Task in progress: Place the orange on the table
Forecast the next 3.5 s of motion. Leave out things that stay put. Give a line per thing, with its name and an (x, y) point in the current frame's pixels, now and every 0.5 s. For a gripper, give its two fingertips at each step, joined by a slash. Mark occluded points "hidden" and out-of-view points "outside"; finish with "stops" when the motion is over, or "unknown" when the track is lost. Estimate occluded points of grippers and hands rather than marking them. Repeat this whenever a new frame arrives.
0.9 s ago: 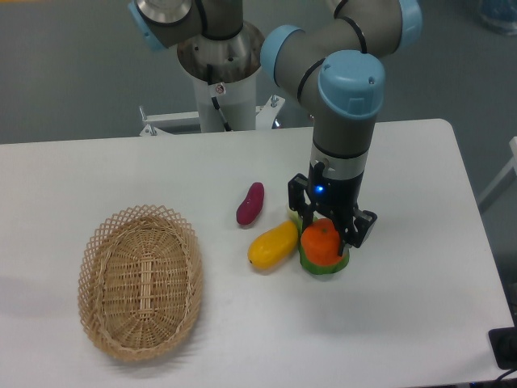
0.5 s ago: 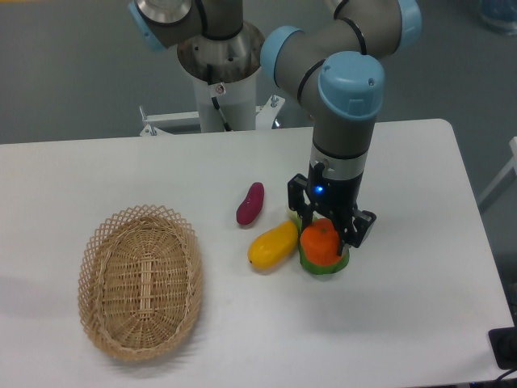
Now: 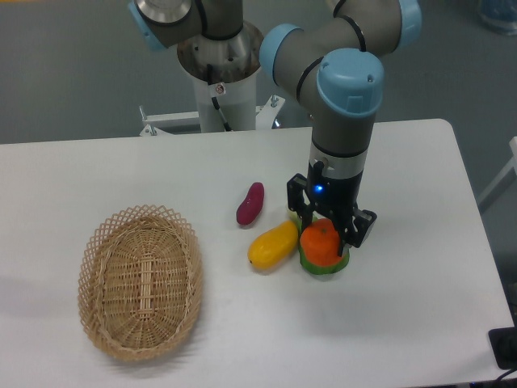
orange: (321, 241) (311, 260) (284, 297) (265, 312) (260, 318) stops
gripper: (333, 250)/(311, 237) (325, 266)/(302, 255) (298, 307)/(276, 298) (272, 319)/(250, 309) (281, 323)/(244, 306) (287, 322)/(244, 304) (315, 314)/(268, 298) (350, 288)/(299, 269)

